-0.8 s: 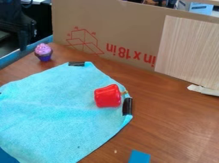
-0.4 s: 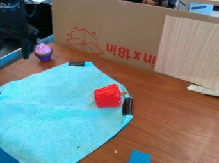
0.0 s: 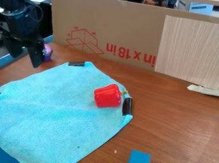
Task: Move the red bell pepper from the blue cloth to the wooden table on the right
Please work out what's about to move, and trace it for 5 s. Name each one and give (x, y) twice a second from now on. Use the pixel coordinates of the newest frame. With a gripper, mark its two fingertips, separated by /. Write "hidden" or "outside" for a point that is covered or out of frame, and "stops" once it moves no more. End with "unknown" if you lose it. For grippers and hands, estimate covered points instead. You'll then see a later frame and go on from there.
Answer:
red bell pepper: (108, 97) (108, 97) (108, 97) (108, 97) (108, 97) (109, 96) (109, 95) (118, 93) (132, 89) (149, 94) (159, 97)
black robot gripper: (36, 67)/(16, 56) (51, 75)/(41, 64) (66, 85)/(63, 72) (80, 95)/(77, 81) (93, 101)/(92, 86) (98, 101)/(96, 88) (102, 101)/(100, 90) (116, 100)/(108, 89) (136, 98)/(118, 87) (155, 102)/(136, 93) (167, 105)/(146, 96)

